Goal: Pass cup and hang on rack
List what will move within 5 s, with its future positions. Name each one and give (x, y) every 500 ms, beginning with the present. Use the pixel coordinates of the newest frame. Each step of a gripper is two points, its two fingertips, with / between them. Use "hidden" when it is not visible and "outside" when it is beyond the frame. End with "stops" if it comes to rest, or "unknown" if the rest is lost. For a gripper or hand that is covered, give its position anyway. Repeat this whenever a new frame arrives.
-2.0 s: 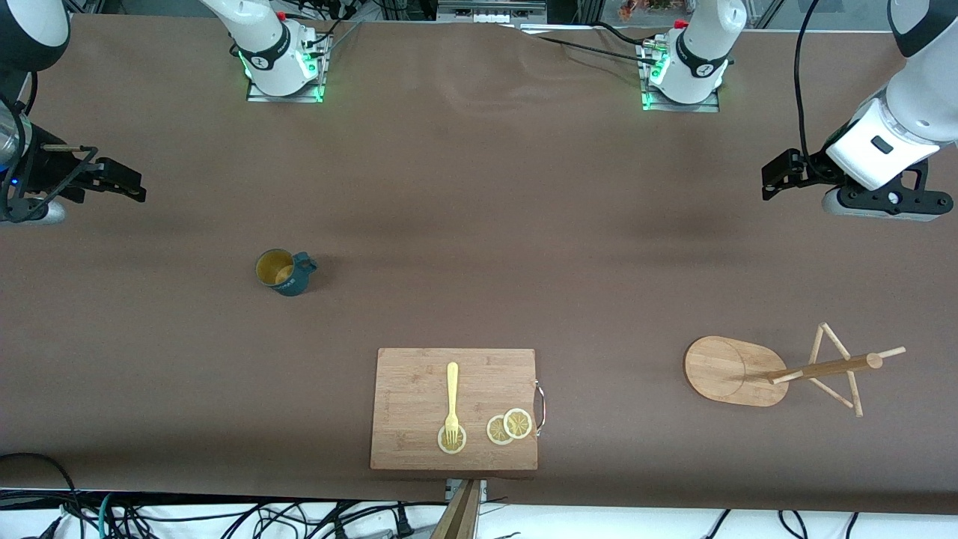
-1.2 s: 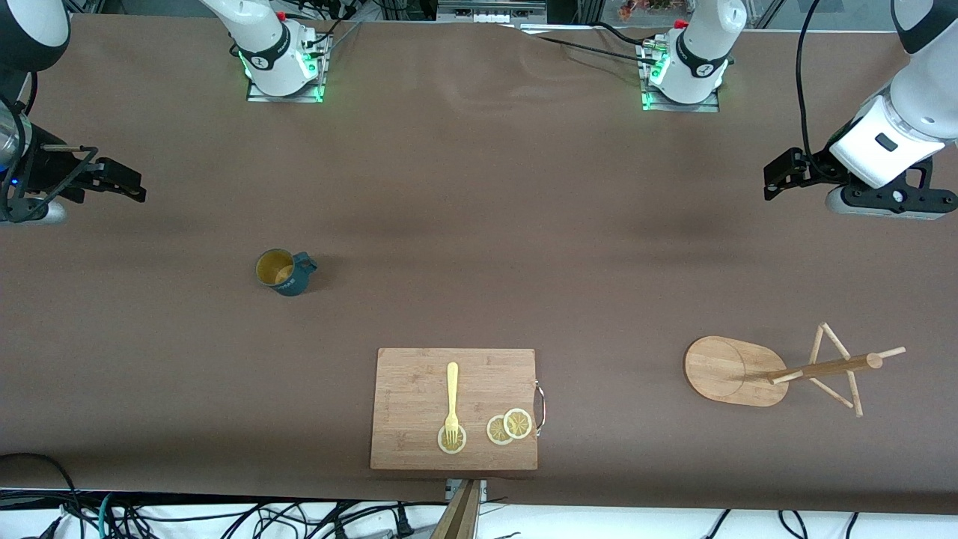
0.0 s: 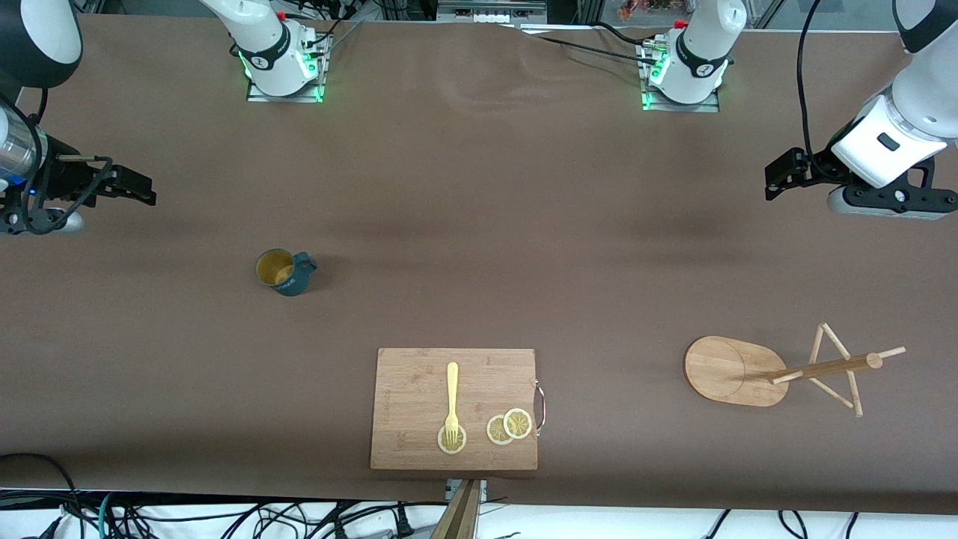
teal cup with yellow inside: (283, 273) (283, 273) (283, 273) (293, 272) (314, 271) (335, 270) (462, 262) (525, 262) (531, 256) (524, 272) (524, 271)
robot's left gripper: (769, 194)/(827, 198) (769, 194)/(828, 199) (769, 194)/(827, 199) (769, 194)/(827, 199) (768, 194)/(827, 199) (768, 194)/(827, 199) (776, 203)/(835, 207) (773, 208)/(832, 212) (772, 196)/(831, 201) (752, 184)/(809, 191) (749, 182)/(804, 187)
robot's right gripper: (97, 201)/(151, 200) (133, 218)/(185, 215) (187, 259)/(228, 255) (244, 278)/(272, 273) (262, 276)/(264, 276) (301, 268)/(303, 268) (433, 257)/(434, 258) (503, 255)/(504, 255) (510, 249)/(511, 249) (499, 261)/(510, 263) (403, 248)/(450, 258)

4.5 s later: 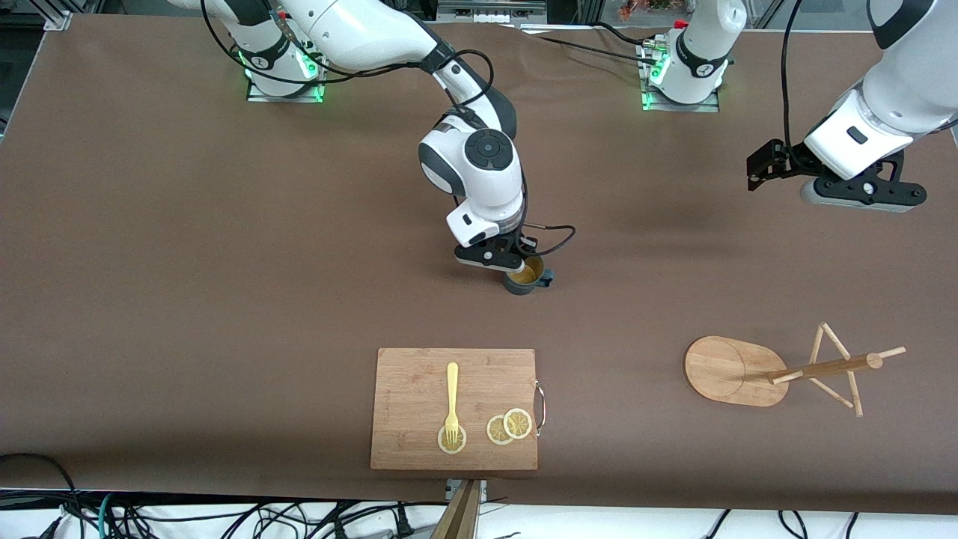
robot's left gripper: (752, 184)/(809, 191) (749, 182)/(804, 187) (713, 195)/(762, 203) (644, 194)/(685, 210) (636, 201)/(664, 232) (626, 211)/(640, 250) (601, 224)/(609, 263) (581, 247)/(586, 286) (562, 268)/(569, 308) (554, 266)/(560, 304) (539, 263)/(545, 300)
robot's right gripper: (499, 261)/(510, 263) (402, 248)/(448, 258) (195, 256)/(254, 264) (76, 242)/(134, 249) (70, 206)/(125, 207) (73, 192)/(133, 189) (69, 190)/(129, 188) (74, 183)/(132, 181) stops

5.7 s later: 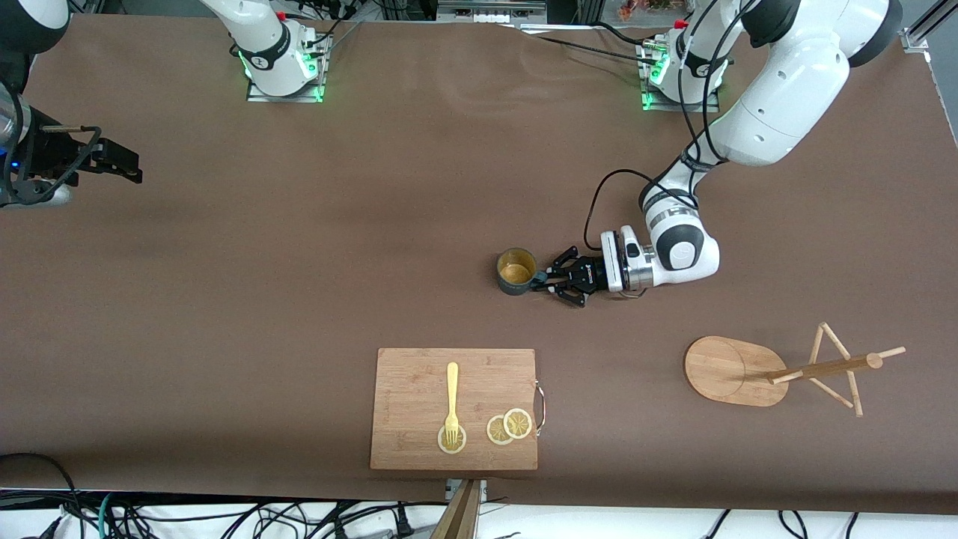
teal cup with yellow inside: (518, 271) (526, 270) (575, 258) (656, 234) (723, 211) (760, 228) (783, 257) (805, 287) (816, 304) (825, 319) (828, 327)
robot's left gripper: (535, 280)/(536, 288) (540, 280)/(541, 288) (595, 259)/(597, 268) (674, 235)/(675, 244) (747, 203)/(745, 210) (769, 216)/(763, 220) (794, 251)/(786, 253) (812, 272)/(802, 272) (814, 290)/(805, 290) (827, 301)/(817, 301) (828, 310)/(818, 309)

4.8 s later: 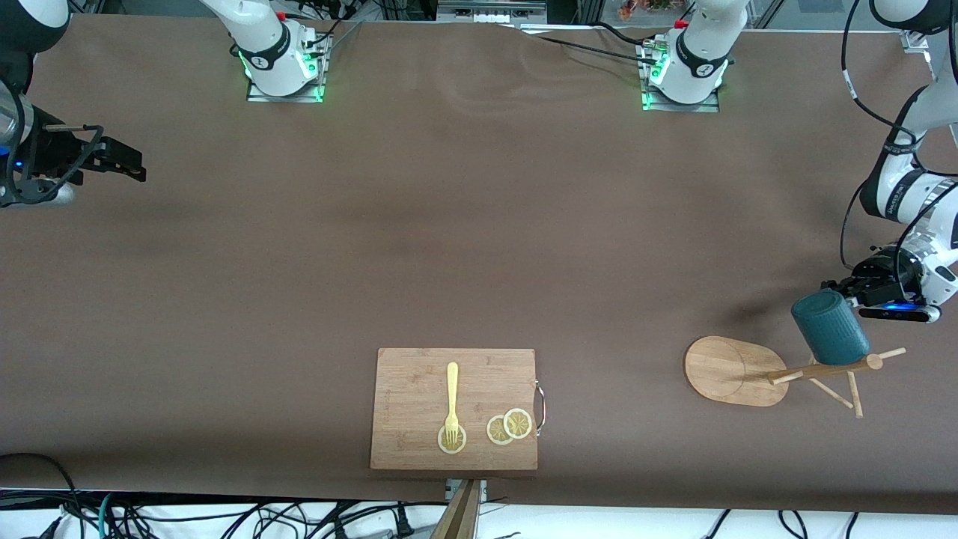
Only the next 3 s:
teal cup with yellow inside: (831, 326) (823, 329) (818, 331) stops
robot's left gripper: (832, 308)/(822, 308) (822, 312)/(812, 311) (838, 312)/(808, 309) (853, 277)/(822, 281) (895, 224)/(900, 241) (904, 135)/(954, 152) (814, 140)/(872, 139)

